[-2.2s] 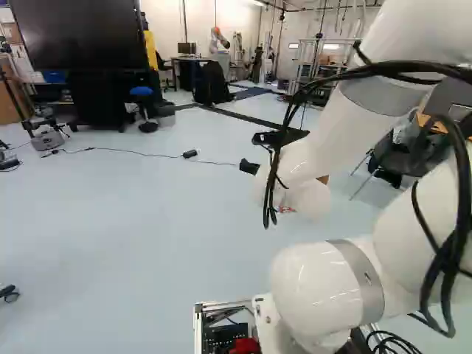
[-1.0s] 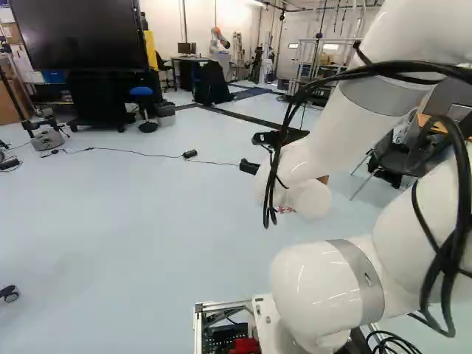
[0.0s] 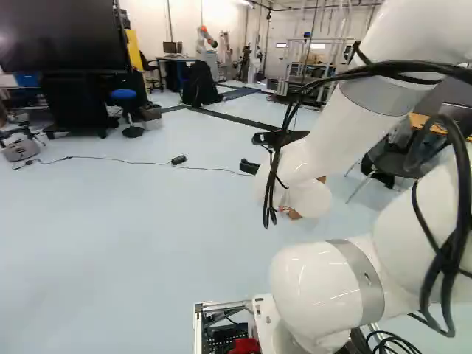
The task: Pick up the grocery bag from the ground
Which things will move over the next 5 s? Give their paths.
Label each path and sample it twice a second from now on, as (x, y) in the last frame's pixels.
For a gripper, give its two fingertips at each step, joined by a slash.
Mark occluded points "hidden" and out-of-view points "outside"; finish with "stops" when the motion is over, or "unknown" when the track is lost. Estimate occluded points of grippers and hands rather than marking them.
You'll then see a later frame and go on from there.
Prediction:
brown paper grocery bag: (303, 195) (280, 199) (265, 205) (261, 216) (261, 230) (262, 239) stops
robot's right gripper: (243, 161)/(275, 160) (243, 161)/(275, 160) (243, 161)/(275, 160) (243, 161)/(275, 160) (243, 161)/(275, 160) (243, 158)/(274, 157) (242, 154)/(272, 153) (243, 162)/(271, 162) (244, 172)/(271, 173) (246, 181)/(272, 184) (248, 188)/(273, 193)

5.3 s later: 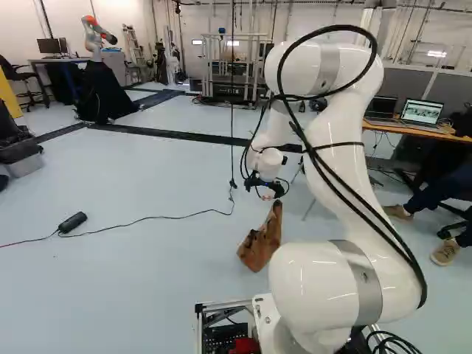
robot's right gripper: (249, 192)/(273, 197) (250, 197)/(274, 205) (251, 201)/(273, 211) (252, 205)/(272, 216) (253, 208)/(272, 220) (254, 210)/(272, 223) (254, 213)/(272, 226) (254, 217)/(271, 229) (253, 221)/(270, 233) (253, 222)/(270, 235) (257, 227)/(265, 233)

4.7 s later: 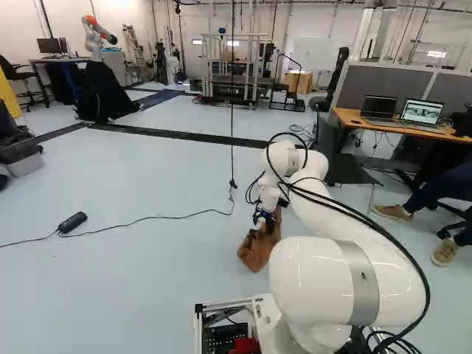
brown paper grocery bag: (262, 241) (260, 240) (258, 237) (256, 235) stops
robot's right gripper: (253, 223)/(270, 235) (260, 229)/(262, 231) (260, 227)/(261, 228) (258, 225)/(259, 226) (257, 224)/(258, 225) (257, 224)/(257, 224) (257, 223)/(257, 224) stops

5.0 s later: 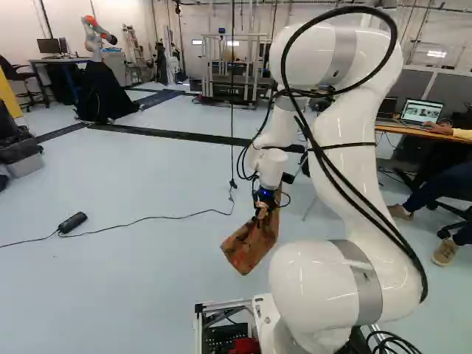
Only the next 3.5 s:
brown paper grocery bag: (254, 235) (255, 233) (257, 227) (259, 217) (261, 202) (260, 183) (259, 165) (257, 157)
robot's right gripper: (258, 220)/(259, 220) (259, 219)/(259, 219) (261, 213)/(262, 214) (264, 203)/(265, 203) (265, 187)/(266, 187) (263, 173)/(264, 173) (260, 164)/(261, 164) (258, 160)/(259, 160)

